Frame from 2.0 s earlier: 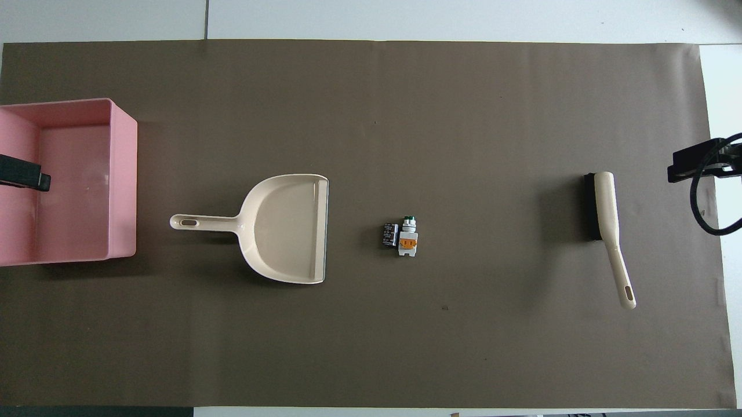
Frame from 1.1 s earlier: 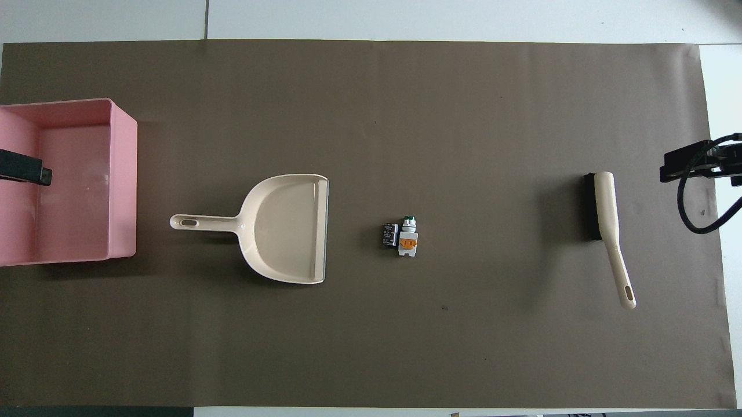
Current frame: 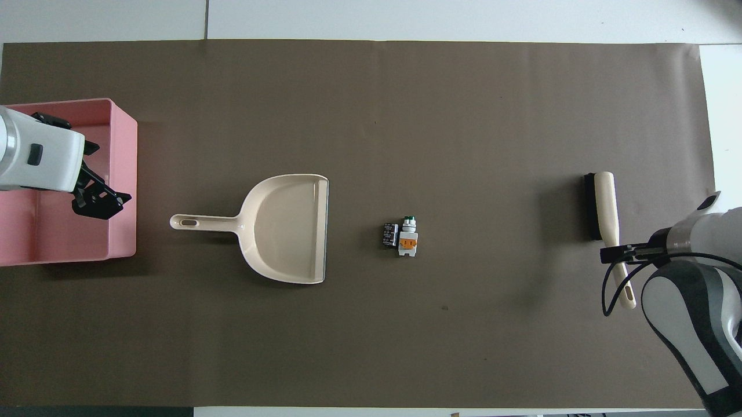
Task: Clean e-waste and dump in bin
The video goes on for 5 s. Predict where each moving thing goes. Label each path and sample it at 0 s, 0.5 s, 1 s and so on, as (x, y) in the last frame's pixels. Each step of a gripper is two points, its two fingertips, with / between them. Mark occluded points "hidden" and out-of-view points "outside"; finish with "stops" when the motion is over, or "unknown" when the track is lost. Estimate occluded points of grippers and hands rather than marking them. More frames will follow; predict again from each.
beige dustpan: (257, 228) (257, 228) (257, 228) (257, 228) (258, 225) (262, 220) (276, 220) (294, 223) stops
beige hand brush: (609, 236) (609, 236) (609, 236) (609, 236) (608, 228) (577, 220) (500, 239) (442, 263) (405, 274) (358, 281) (385, 275)
black capacitor: (390, 235) (390, 235) (390, 235) (390, 235) (390, 235) (390, 235) (390, 235) (388, 235) (386, 234) hidden (314, 219)
green-capped push-button switch: (408, 237) (408, 237) (408, 237) (408, 237) (408, 237) (408, 237) (408, 237) (405, 238) (385, 242) (340, 248) (332, 250)
robot's left gripper: (120, 196)/(89, 149) (167, 213)/(154, 166) (210, 235)/(208, 194) (214, 241)/(212, 203) (216, 230)/(216, 215) (218, 222)/(217, 207) (234, 224)/(233, 208) (258, 232)/(257, 217) stops
robot's right gripper: (651, 253)/(606, 255) (641, 263)/(598, 264) (637, 266)/(598, 267) (628, 267)/(609, 267) (625, 265)/(613, 265) (613, 249)/(600, 250) (509, 274)/(496, 274) (459, 296)/(447, 297) (421, 307)/(409, 308) (361, 319)/(350, 320) (383, 319)/(371, 320)

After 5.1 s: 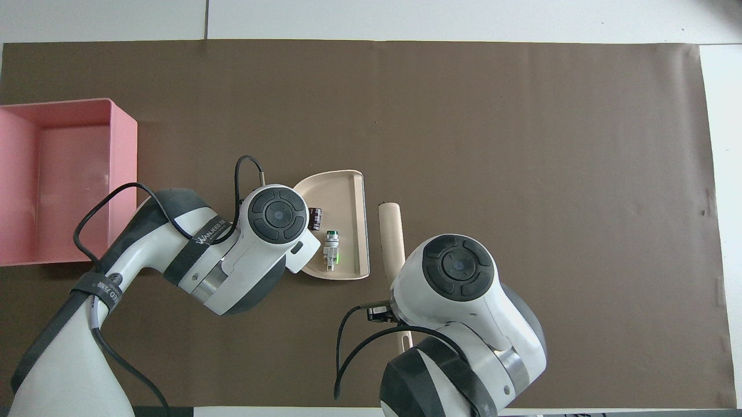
beige dustpan: (299, 225) (273, 213) (230, 195) (143, 182) (38, 176) (1, 178) (0, 181) stops
beige hand brush: (395, 272) (544, 225) (602, 221) (611, 222) (612, 228) (613, 231) stops
black capacitor: (314, 219) (316, 210) (254, 191) (152, 176) (51, 172) (1, 176) hidden (28, 188) hidden hidden hidden
green-capped push-button switch: (332, 250) (309, 239) (270, 224) (184, 215) (79, 213) (28, 216) (7, 218) (4, 220) (8, 216) (72, 224) (99, 232)
robot's left gripper: (257, 233)/(256, 219) (228, 219)/(228, 204) (197, 208)/(196, 193) (102, 190)/(102, 173) outside outside outside outside outside outside outside
robot's right gripper: (405, 314)/(392, 315) (553, 267)/(539, 268) (632, 256)/(618, 257) (623, 257)/(610, 258) (627, 261)/(615, 261) (627, 263)/(615, 264) (644, 258)/(603, 261) (685, 199)/(631, 205) outside/(688, 175) outside/(692, 169) outside/(692, 169)

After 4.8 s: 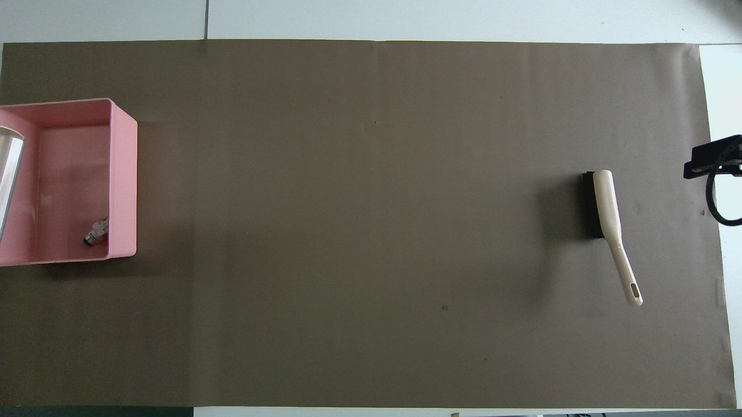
beige dustpan: (0, 185) hidden hidden (0, 177) (34, 179) (144, 198) (227, 217) (258, 226) stops
robot's left gripper: outside outside outside outside outside (72, 185)/(77, 168) (191, 216)/(194, 200) (210, 223)/(212, 208) (214, 227)/(214, 213) (219, 228)/(218, 212) (210, 232)/(198, 189)
robot's right gripper: outside/(692, 169) outside/(692, 169) outside/(692, 169) outside/(697, 170) outside/(685, 171) outside/(689, 171) outside/(687, 171) outside/(686, 171) outside/(676, 171) stops

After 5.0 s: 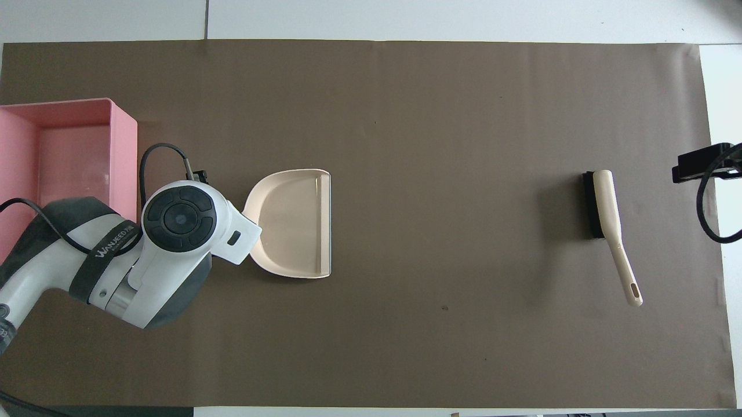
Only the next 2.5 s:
robot's left gripper: (210, 232)/(199, 189) (177, 231)/(137, 200) (133, 205)/(83, 197) (70, 192)/(10, 186) (59, 205)/outside (53, 203)/outside

